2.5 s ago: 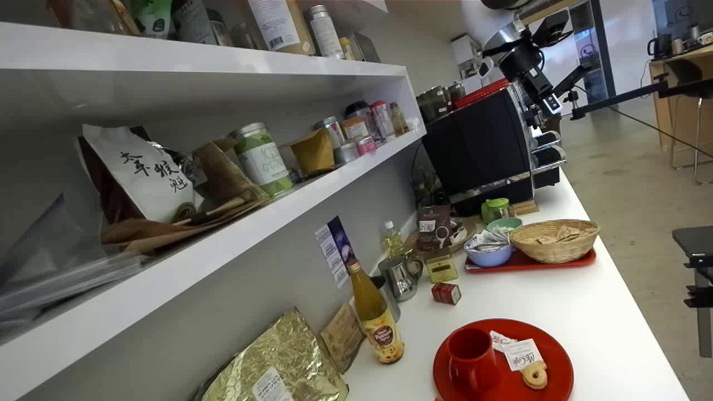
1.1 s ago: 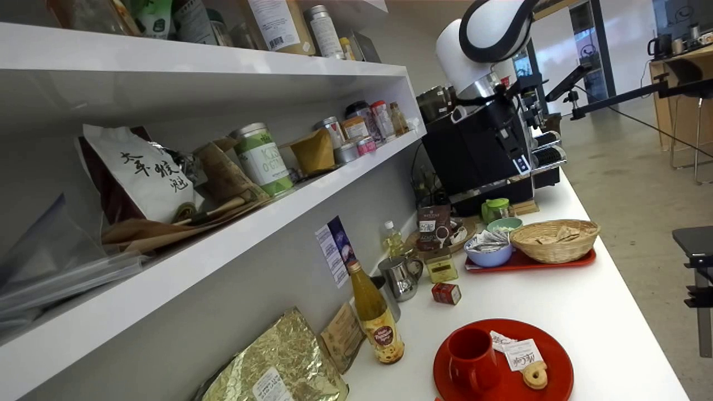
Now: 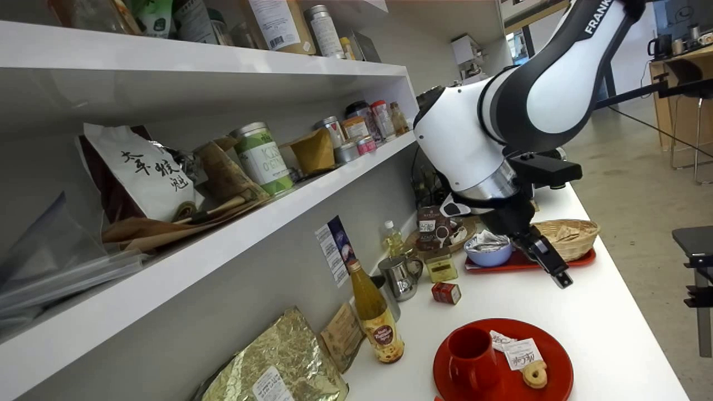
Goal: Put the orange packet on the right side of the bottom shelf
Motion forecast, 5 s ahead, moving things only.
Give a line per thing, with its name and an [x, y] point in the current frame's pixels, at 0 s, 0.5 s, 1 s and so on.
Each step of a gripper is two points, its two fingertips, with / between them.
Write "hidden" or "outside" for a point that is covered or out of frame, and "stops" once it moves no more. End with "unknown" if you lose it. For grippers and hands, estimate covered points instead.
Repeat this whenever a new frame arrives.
gripper: [535, 259]/[564, 285] [531, 288]/[561, 324] [522, 312]/[533, 357] [529, 348]/outside [538, 349]/outside [538, 349]/outside [538, 349]/outside [535, 361]/outside outside outside outside

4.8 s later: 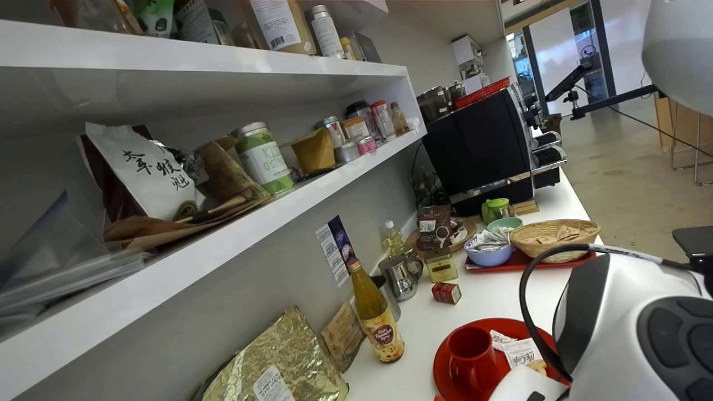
orange Tim Hortons packet: hidden hidden hidden hidden hidden hidden [457, 354] [446, 292] [435, 231] [436, 187] [430, 162]
gripper: outside outside outside outside outside outside [483, 359]/[483, 361] [458, 266]/[458, 267] [447, 226]/[447, 227] [448, 195]/[448, 196] [454, 160]/[453, 160]

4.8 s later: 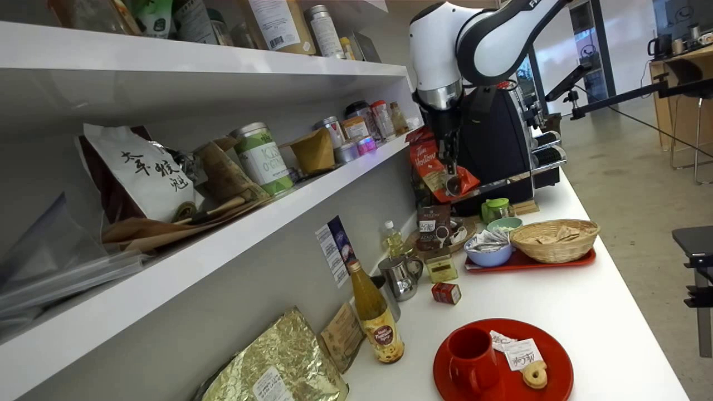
orange Tim Hortons packet: [440, 167] [416, 154] [394, 141] [391, 131] [388, 121] [385, 113] [381, 114] stops
gripper: [453, 174]/[453, 174] [437, 151]/[436, 152] [402, 153]/[402, 153] [421, 124]/[420, 125] [405, 110]/[404, 111] [390, 123]/[390, 123] [385, 124]/[385, 124] [385, 124]/[384, 125] [387, 125]/[383, 127] [393, 128]/[378, 136] [401, 121]/[380, 134]

